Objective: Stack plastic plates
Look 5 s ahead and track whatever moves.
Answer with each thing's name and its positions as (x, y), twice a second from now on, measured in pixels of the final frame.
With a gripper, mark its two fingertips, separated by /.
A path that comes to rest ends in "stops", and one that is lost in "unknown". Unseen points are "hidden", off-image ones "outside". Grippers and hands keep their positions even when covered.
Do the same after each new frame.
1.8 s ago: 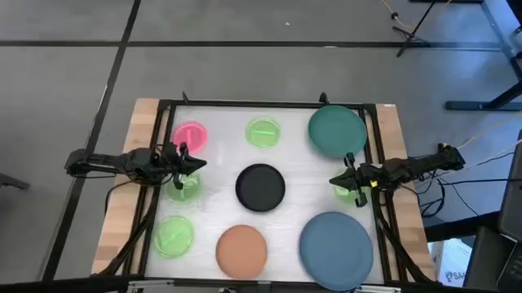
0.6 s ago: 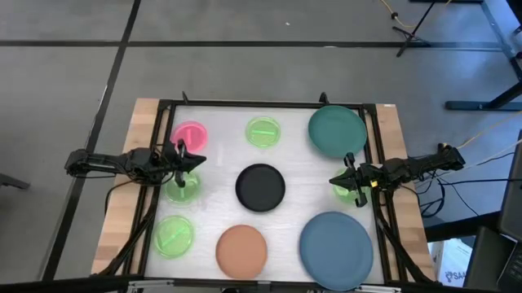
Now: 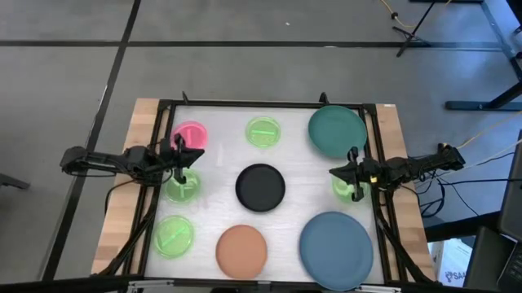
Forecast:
robot's left gripper: (205, 151)/(205, 151) (227, 156)/(227, 156) (260, 160)/(260, 160) (290, 172)/(290, 174) (302, 189)/(302, 197) (295, 199)/(295, 206) (299, 210)/(299, 217) (310, 218)/(311, 225) (310, 219)/(311, 226) (309, 219)/(311, 225) (312, 201)/(312, 208)
robot's right gripper: (330, 170)/(330, 170) (330, 166)/(330, 166) (330, 164)/(330, 164) (327, 164)/(327, 164) (321, 167)/(321, 167) (317, 164)/(317, 163) (315, 162)/(315, 162) (315, 162)/(315, 162) (315, 162)/(315, 162) (315, 162)/(315, 162) (318, 157)/(318, 157)

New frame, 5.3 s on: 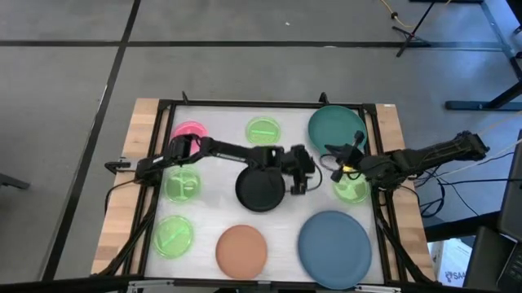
large teal plate: (337, 131) (337, 131) (336, 130) (334, 127) (329, 126) (324, 137) (327, 170) (331, 203) (334, 227) (336, 243) (336, 245)
robot's left gripper: (312, 169)/(312, 176) (316, 139)/(316, 147) (324, 142)/(324, 151) (322, 147)/(321, 156) (320, 151)/(320, 153) (325, 160)/(325, 160) (322, 193)/(322, 193) (321, 249)/(321, 249) (317, 265)/(317, 266) (314, 253)/(310, 258) (297, 251)/(293, 257)
robot's right gripper: (326, 145)/(326, 145) (332, 143)/(332, 143) (331, 144)/(331, 144) (332, 144)/(332, 144) (332, 144)/(332, 144) (331, 145)/(331, 145) (333, 165)/(333, 165) (330, 173)/(330, 173) stops

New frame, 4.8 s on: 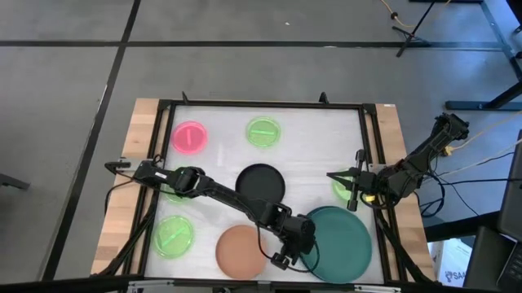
robot's left gripper: (304, 250)/(300, 256) (292, 248)/(288, 255) (286, 249)/(282, 255) (276, 224)/(274, 231) (261, 213)/(260, 220) (263, 196)/(264, 203) (261, 202)/(261, 210) (262, 203)/(262, 210) (265, 210)/(266, 217) (260, 211)/(260, 218) (257, 209)/(257, 216)
robot's right gripper: (328, 175)/(328, 175) (324, 183)/(324, 183) (319, 189)/(319, 189) (319, 189)/(319, 189) (319, 198)/(319, 198) (319, 202)/(319, 193) stops

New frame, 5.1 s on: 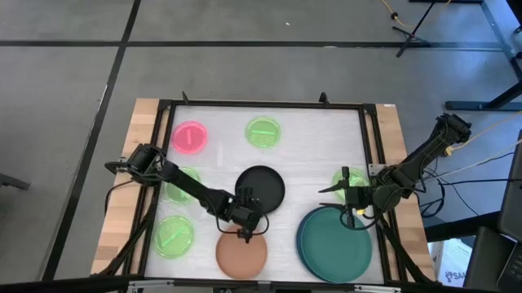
black plate: (260, 190) (275, 200) (300, 222) (326, 238) (329, 243) stops
terracotta plate: (241, 252) (241, 252) (241, 252) (241, 252) (241, 252) (241, 252) (241, 252) (241, 252) (245, 252) (250, 252) (254, 251)
robot's left gripper: (258, 209)/(258, 215) (269, 220)/(268, 221) (289, 247)/(289, 247) (313, 260)/(312, 261) (314, 254)/(311, 260) (293, 245)/(290, 252) (260, 228)/(259, 236) (234, 224)/(235, 231) (234, 225)/(236, 231) (234, 228)/(234, 231) (250, 224)/(250, 225)
robot's right gripper: (319, 203)/(319, 193) (319, 199)/(319, 188) (324, 211)/(321, 199) (321, 213)/(318, 202) (319, 213)/(317, 201) (319, 213)/(317, 201) (319, 213)/(317, 202) (319, 211)/(317, 200) (318, 211)/(317, 199) (318, 209)/(317, 198) (330, 227)/(327, 216)

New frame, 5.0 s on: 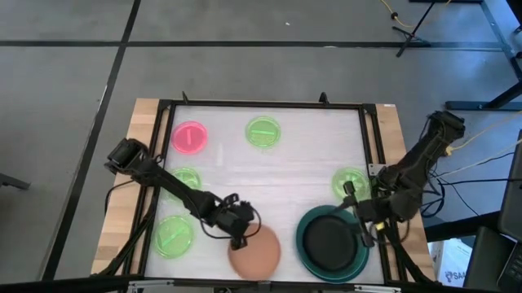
terracotta plate: (254, 251) (290, 241) (315, 242) (323, 243) (328, 243) stops
robot's left gripper: (250, 224)/(250, 225) (287, 210)/(287, 210) (311, 210)/(311, 211) (327, 218)/(327, 218) (324, 215)/(324, 220) (311, 215)/(311, 221) (263, 215)/(264, 221) (213, 228)/(216, 232) (194, 236)/(198, 239) (190, 236)/(194, 240) (189, 240)/(193, 243)
robot's right gripper: (330, 227)/(327, 216) (340, 245)/(336, 233) (334, 229)/(333, 217) (334, 228)/(333, 216) (334, 228)/(333, 216) (334, 228)/(333, 216) (325, 217)/(326, 205) (309, 200)/(310, 189) stops

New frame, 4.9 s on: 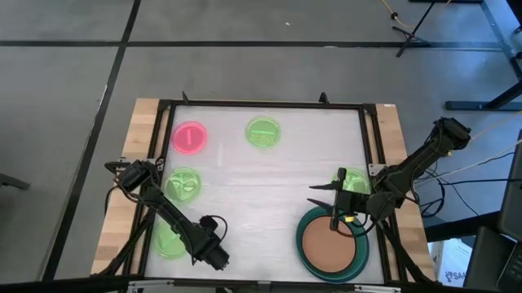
translucent green plate: (173, 238) (173, 237) (189, 232) (221, 229) (269, 230) (302, 238) (322, 243) (324, 245) stops
robot's left gripper: (190, 239)/(194, 243) (189, 239)/(192, 243) (191, 241)/(191, 242) (219, 247)/(219, 247) (262, 246)/(262, 246) (291, 250)/(291, 251) (306, 249)/(306, 249) (306, 248)/(306, 248) (307, 245)/(305, 250) (291, 233)/(290, 239) (249, 208)/(249, 213)
robot's right gripper: (308, 198)/(310, 187) (308, 198)/(310, 187) (308, 198)/(310, 187) (308, 210)/(308, 199) (326, 237)/(323, 225) (336, 246)/(331, 233) (334, 242)/(330, 230) stops

